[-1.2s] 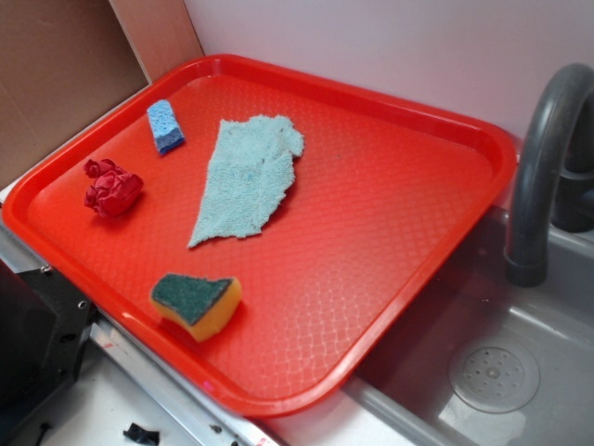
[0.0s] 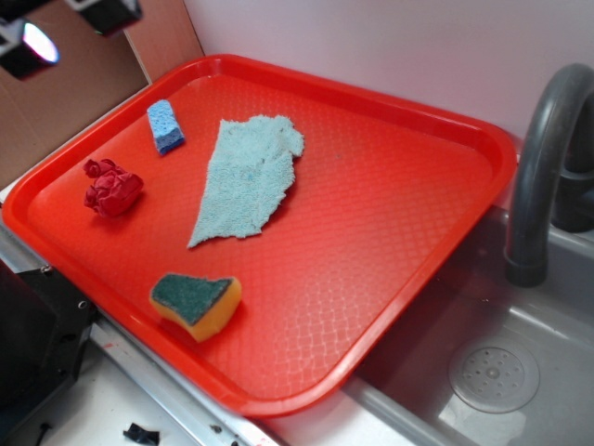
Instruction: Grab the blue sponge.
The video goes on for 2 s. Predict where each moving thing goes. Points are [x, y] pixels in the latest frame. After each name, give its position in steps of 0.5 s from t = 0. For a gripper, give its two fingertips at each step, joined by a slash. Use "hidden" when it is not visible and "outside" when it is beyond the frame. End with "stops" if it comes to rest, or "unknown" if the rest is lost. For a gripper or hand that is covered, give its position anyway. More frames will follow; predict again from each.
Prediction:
blue sponge: [165, 126] [165, 124] [165, 121] [169, 120] [155, 75]
robot's right gripper: [53, 61]/[120, 27] [101, 99]/[154, 57] [152, 132]/[200, 100] [166, 132]/[198, 111] [149, 92]/[189, 79]

